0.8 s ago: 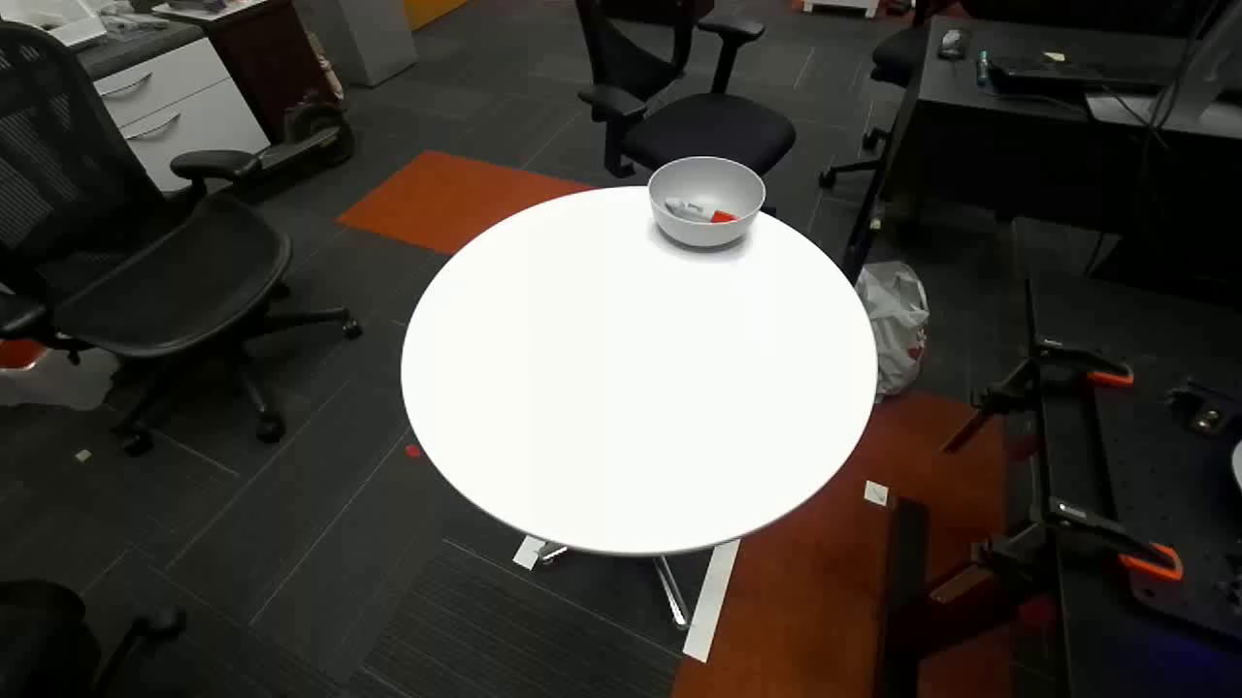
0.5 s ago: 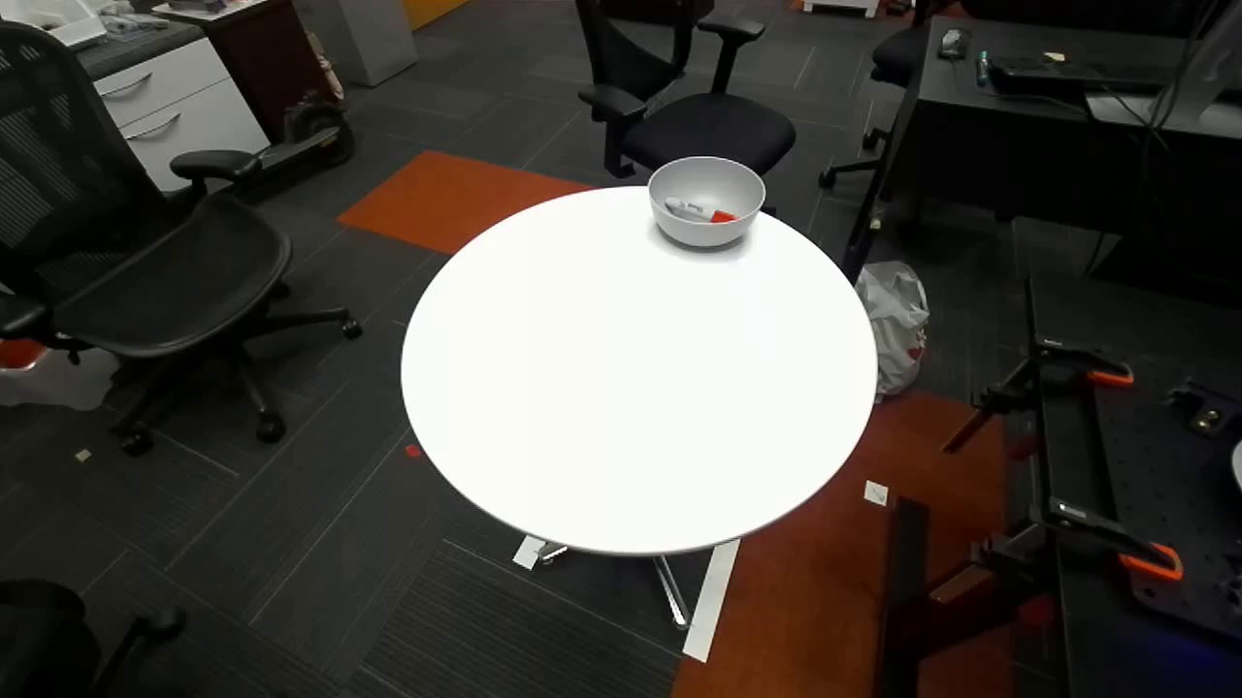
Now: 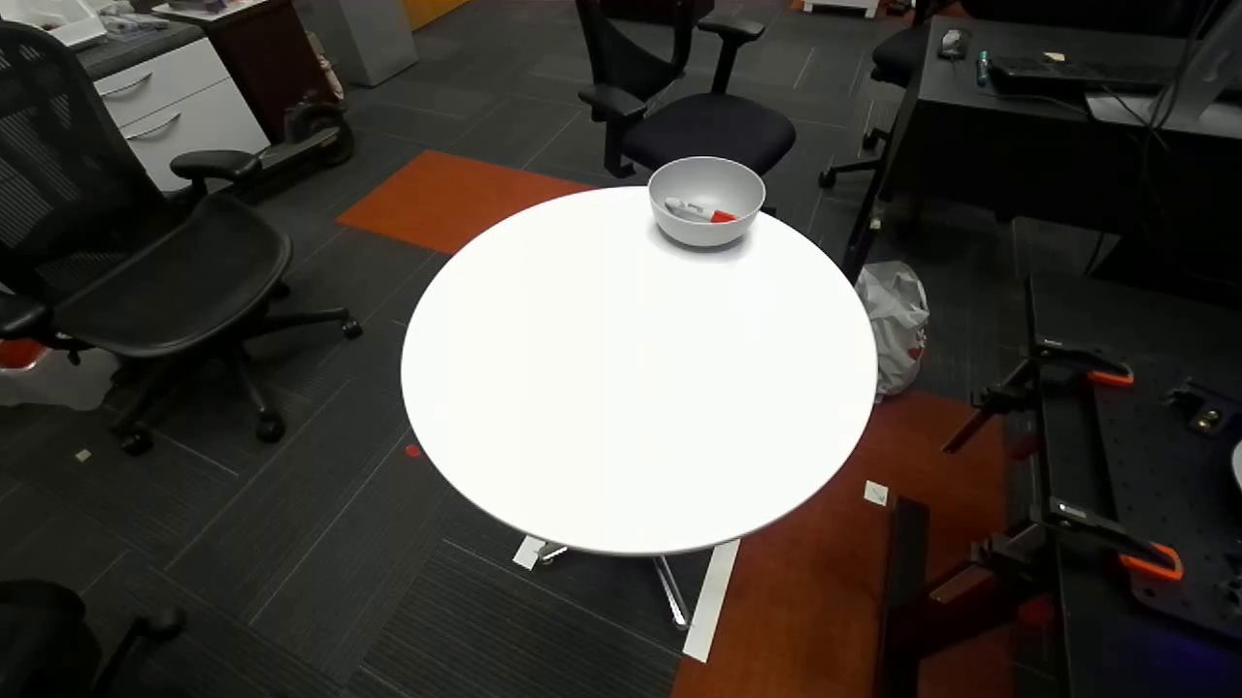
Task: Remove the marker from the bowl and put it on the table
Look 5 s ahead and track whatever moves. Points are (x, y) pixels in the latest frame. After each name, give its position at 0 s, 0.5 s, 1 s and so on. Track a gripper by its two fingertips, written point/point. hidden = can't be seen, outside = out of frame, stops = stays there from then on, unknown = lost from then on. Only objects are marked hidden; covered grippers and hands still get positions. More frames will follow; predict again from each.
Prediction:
gripper: outside outside (807, 29)/(785, 41) (767, 78)/(740, 90) (755, 120)/(725, 140) (736, 142)/(705, 164) (723, 156)/(689, 178) (718, 166)/(681, 191) (720, 175)/(684, 200) (719, 188)/(684, 213) (714, 199)/(687, 219)

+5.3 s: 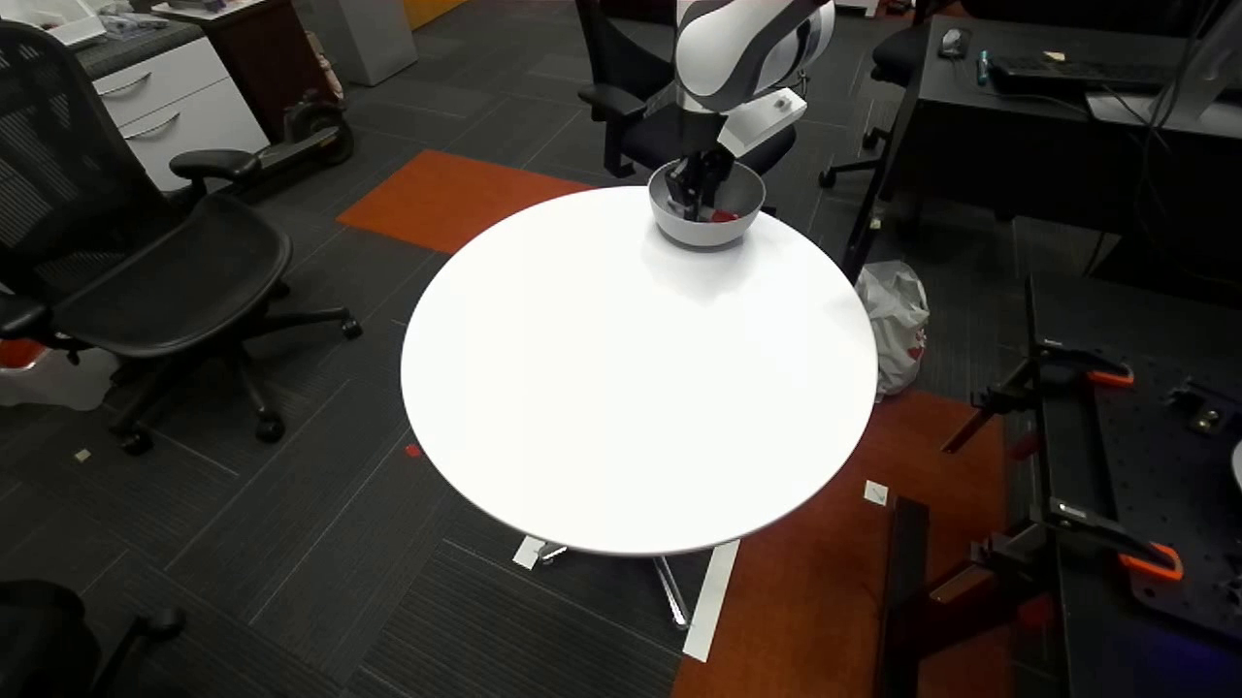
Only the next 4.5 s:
gray marker with red cap: (704, 211) (704, 209) (699, 172) (700, 161) (686, 227) (672, 292) (657, 339) (645, 356) (646, 364) (648, 373)
gripper: (708, 207)/(692, 219) (702, 209)/(693, 215) (694, 168)/(685, 174) (691, 159)/(681, 165) (655, 212)/(645, 221) (653, 286)/(646, 298) (649, 350)/(646, 364) (630, 355)/(628, 374) (631, 332)/(626, 382) (627, 324)/(623, 379)

